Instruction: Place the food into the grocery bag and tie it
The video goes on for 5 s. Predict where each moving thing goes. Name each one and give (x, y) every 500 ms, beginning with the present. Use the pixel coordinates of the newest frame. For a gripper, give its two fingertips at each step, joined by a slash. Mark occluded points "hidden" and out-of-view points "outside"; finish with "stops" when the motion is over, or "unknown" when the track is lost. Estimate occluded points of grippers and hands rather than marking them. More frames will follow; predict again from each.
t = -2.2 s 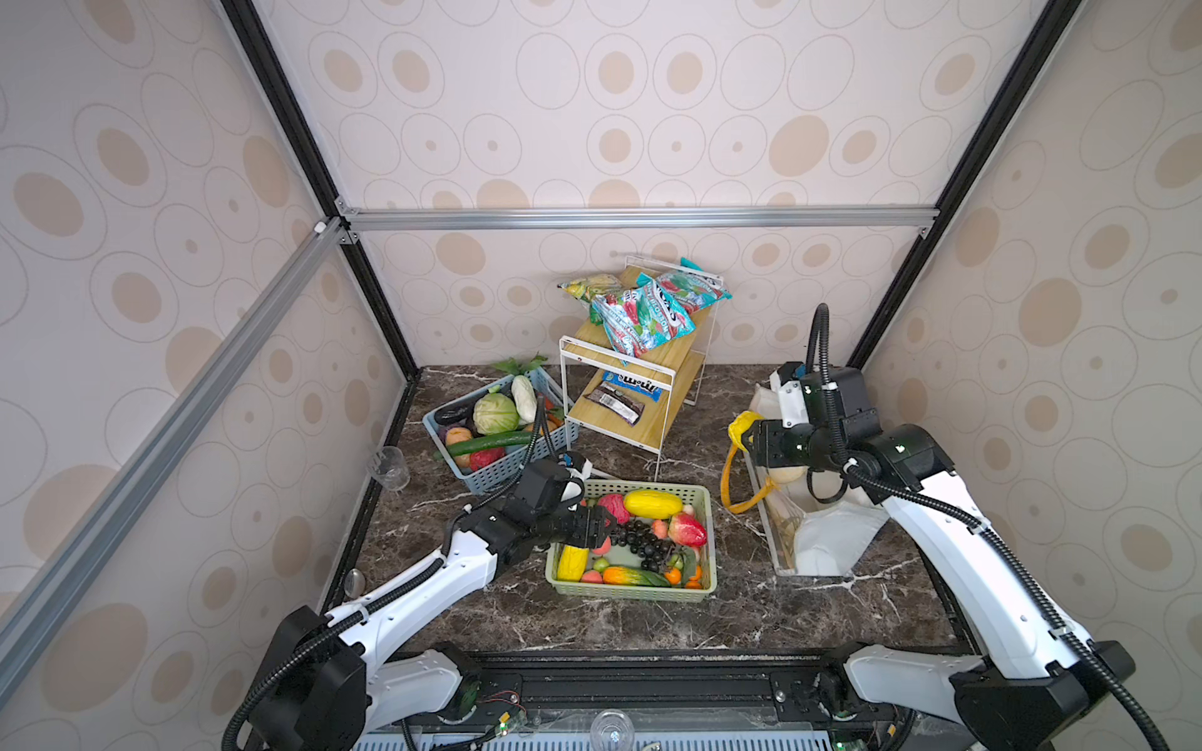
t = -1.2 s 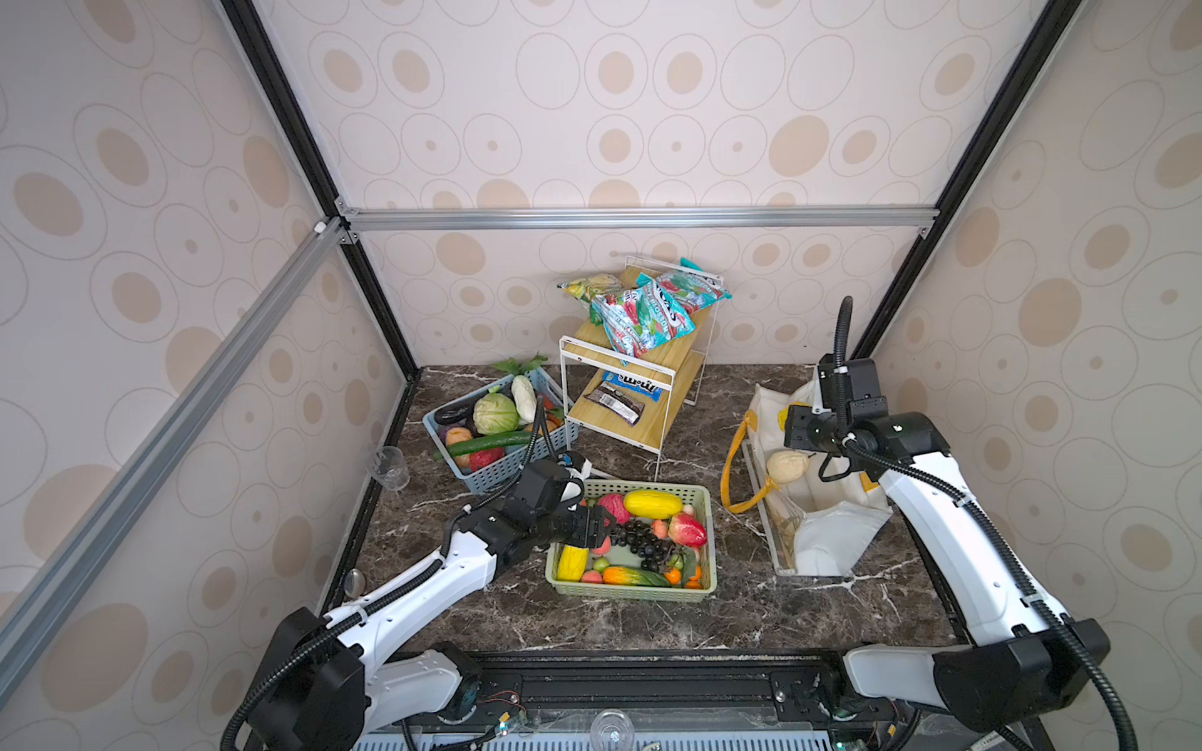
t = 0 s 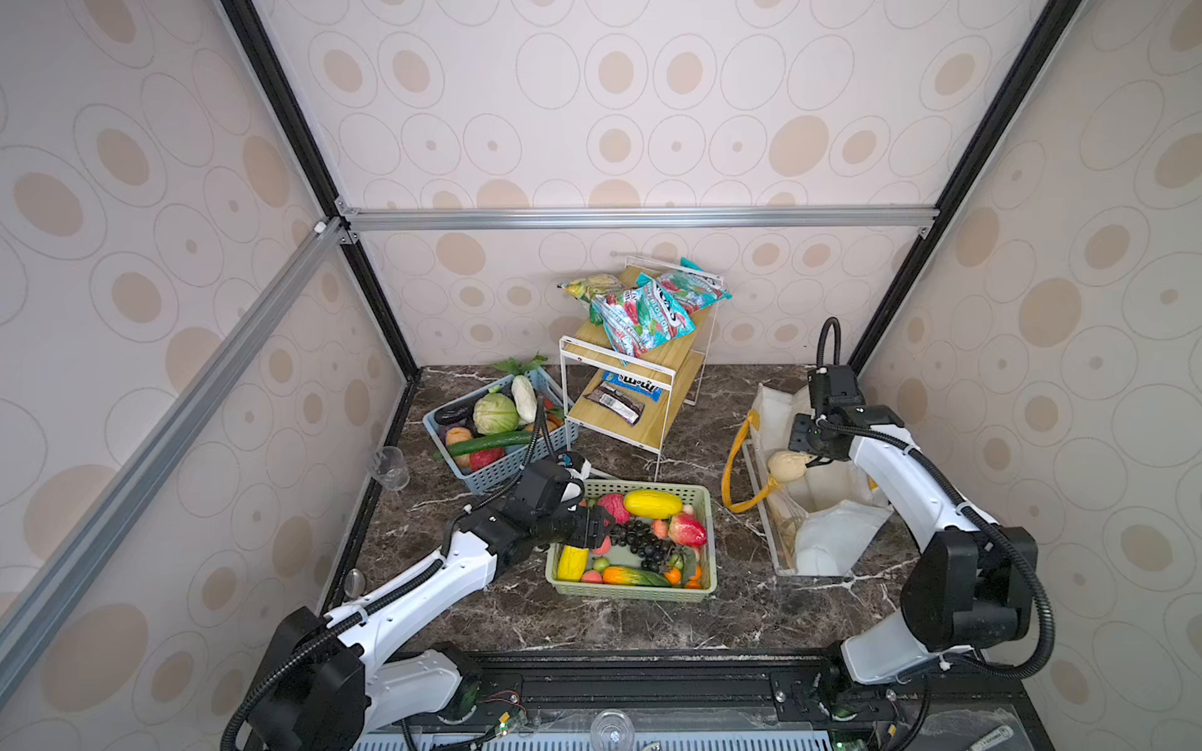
round yellow fruit: (809, 451) (800, 456) (795, 461) (793, 463) (794, 460) (797, 486) (802, 490) (804, 490) (804, 490) (804, 490) (787, 490)
robot's right gripper: (799, 438)/(829, 444) (794, 449)/(823, 455) (789, 462)/(820, 469) (782, 462)/(820, 472) (780, 456)/(821, 467) (781, 433)/(820, 445) (765, 432)/(794, 438) (746, 453)/(772, 453) (749, 462)/(759, 462) (751, 462)/(753, 462) (738, 456)/(739, 456)

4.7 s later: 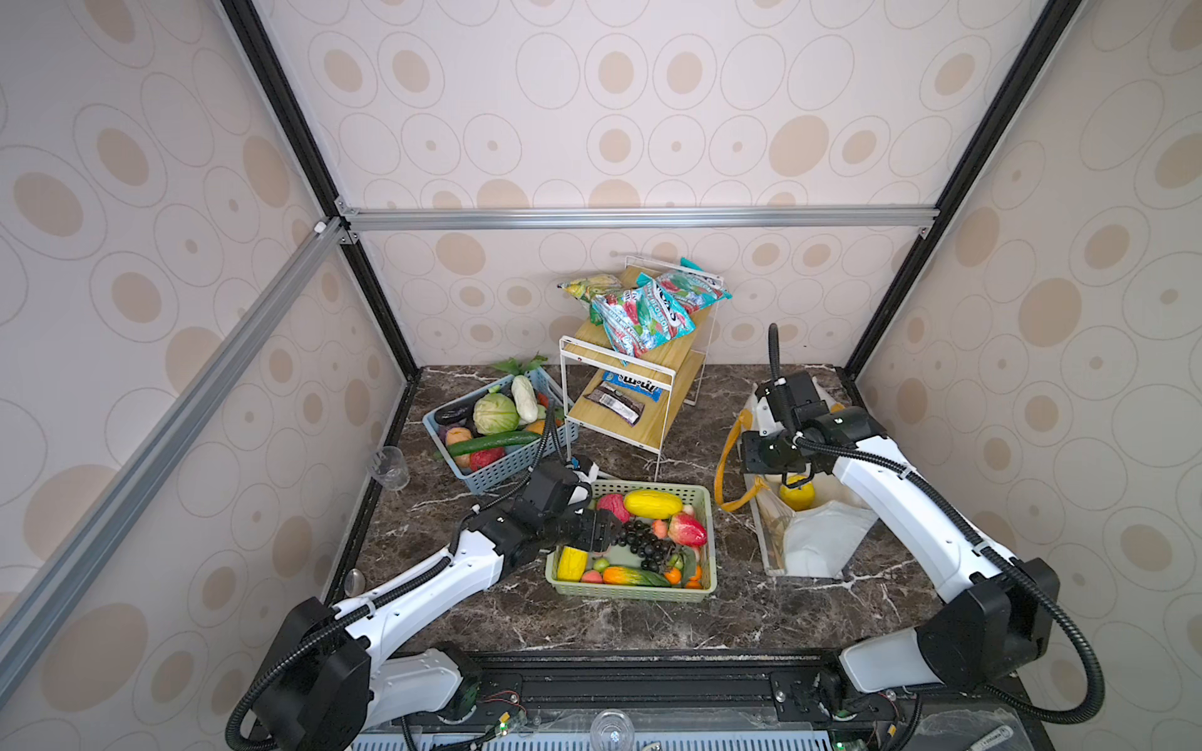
robot's left gripper: (588, 519)/(621, 527) (585, 516)/(618, 525) (575, 509)/(610, 516) (561, 504)/(598, 508) (550, 500)/(588, 502) stops
robot's right gripper: (745, 460)/(747, 460) (734, 454)/(735, 454) (727, 453)/(738, 455) (700, 462)/(727, 456) (631, 537)/(658, 521) (620, 555)/(649, 536) (625, 559)/(651, 534) (627, 555)/(650, 533) (630, 549)/(642, 538) (625, 540)/(636, 530) (626, 545)/(648, 526)

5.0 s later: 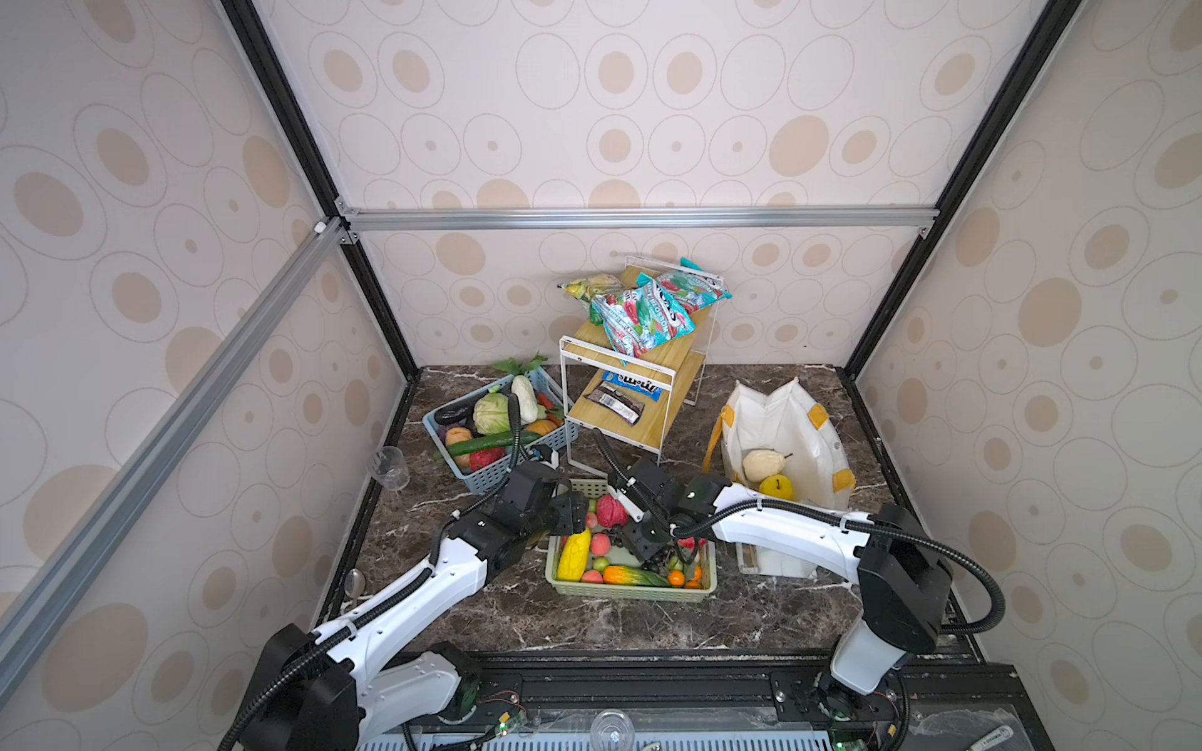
bunch of dark grapes: (642, 544) (642, 544) (642, 544) (633, 537) (641, 529) (648, 522) (664, 505) (696, 482) (732, 461) (770, 437) (783, 447)
robot's right gripper: (626, 545)/(648, 526) (629, 557)/(650, 537) (633, 549)/(641, 541) (628, 541)/(634, 536) (630, 531)/(636, 528) (632, 525)/(639, 523) (650, 501)/(657, 500) (683, 475)/(691, 476) (720, 449)/(727, 451) (760, 425)/(767, 429) (772, 436)/(780, 441)

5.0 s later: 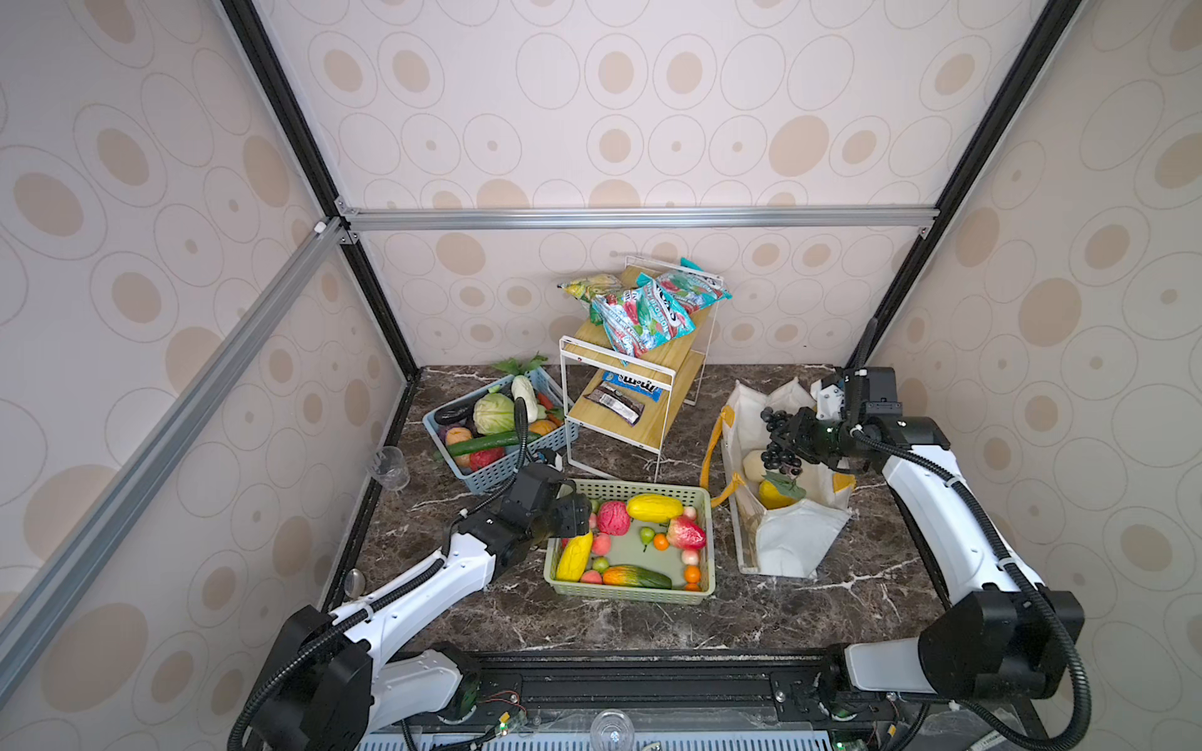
bunch of dark grapes: (783, 447) (778, 466) (774, 472) (771, 476) (766, 474) (762, 472) stops
robot's left gripper: (553, 508)/(589, 506) (556, 504)/(592, 503) (555, 503)/(591, 502) (555, 504)/(591, 502) (554, 504)/(591, 502) (555, 505)/(591, 504) (554, 505)/(591, 504) (549, 494)/(585, 492) (531, 479)/(569, 474) (515, 466)/(553, 458) (489, 453)/(525, 440)
robot's right gripper: (772, 436)/(780, 441) (767, 455)/(776, 461) (763, 465)/(772, 470) (760, 475)/(770, 481) (755, 481)/(766, 487) (746, 473)/(767, 485) (745, 472)/(771, 486) (756, 448)/(784, 464) (761, 440)/(790, 455) stops

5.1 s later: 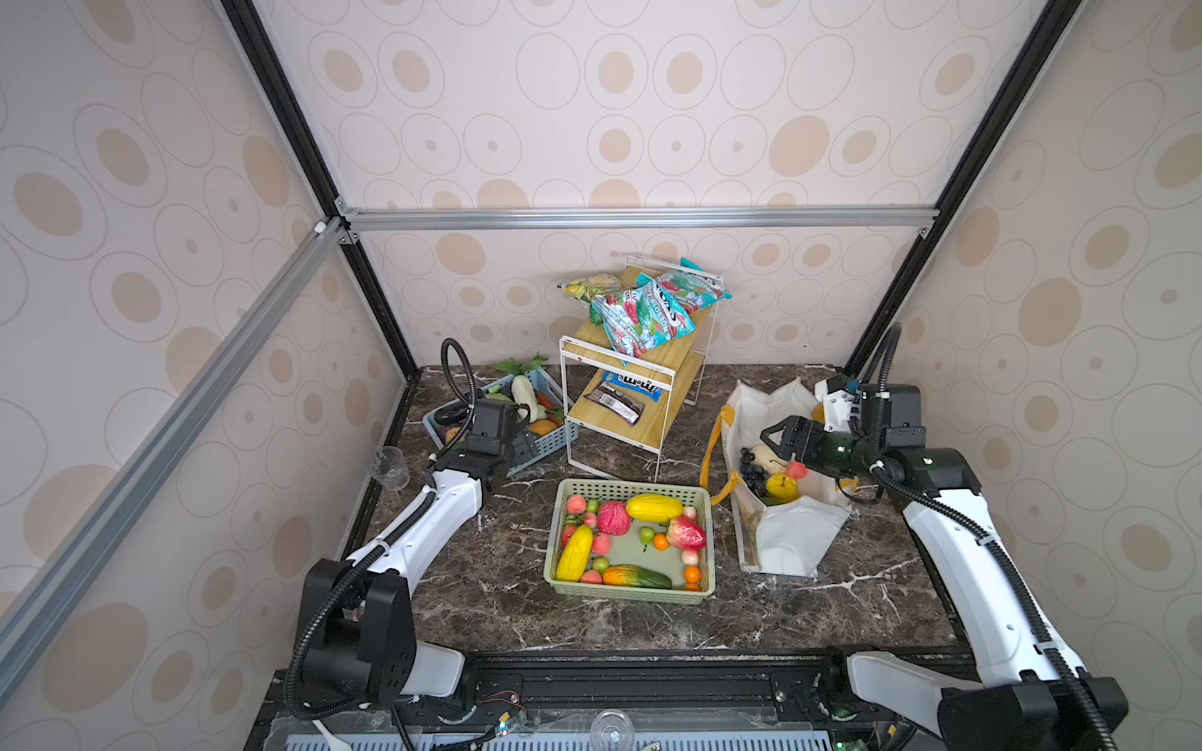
robot's left gripper: (487, 450)/(523, 435) (487, 444)/(519, 426) (481, 417)/(513, 401) (490, 398)/(518, 385) (506, 383)/(529, 374) (512, 387)/(540, 378) (516, 388)/(543, 381) (520, 393)/(538, 388) (520, 388)/(538, 383) (518, 376)/(537, 370) (509, 382)/(530, 374)

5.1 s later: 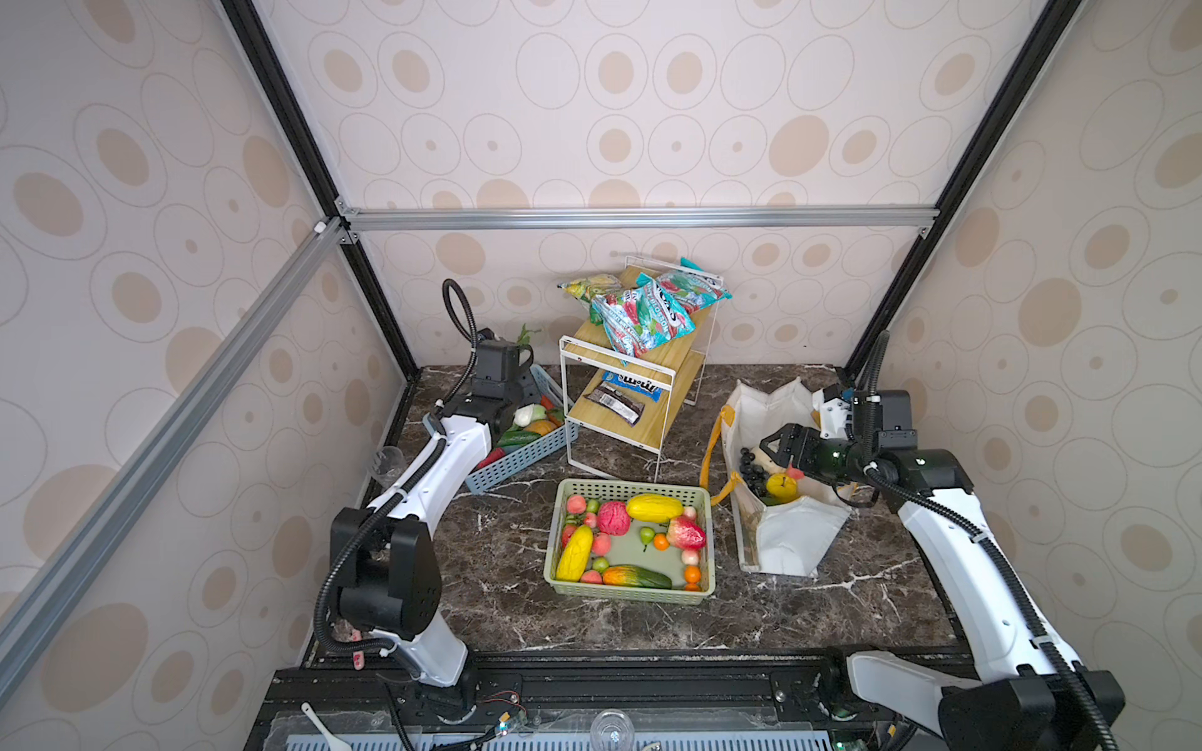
white radish with green leaves: (524, 379) (539, 419) (560, 451) (577, 454) (595, 458) (612, 462) (616, 485) stops
oval yellow mango: (654, 507) (654, 507) (654, 507) (654, 507) (654, 507) (654, 507) (650, 538) (652, 543) stops
robot's left gripper: (508, 386)/(529, 378) (529, 423)/(552, 415) (555, 454)/(579, 447) (585, 466)/(608, 461) (594, 466)/(617, 460) (601, 464)/(624, 457) (598, 465)/(621, 458) (571, 494)/(602, 489) (554, 488)/(585, 482) (543, 484)/(574, 477) (542, 483)/(573, 477)
robot's right gripper: (762, 444)/(793, 458) (758, 449)/(789, 464) (748, 459)/(778, 472) (720, 472)/(748, 483) (668, 497)/(694, 501) (628, 503)/(654, 504) (631, 504)/(661, 502) (650, 515)/(681, 502) (640, 521)/(670, 498) (643, 520)/(669, 492) (644, 513)/(664, 487)

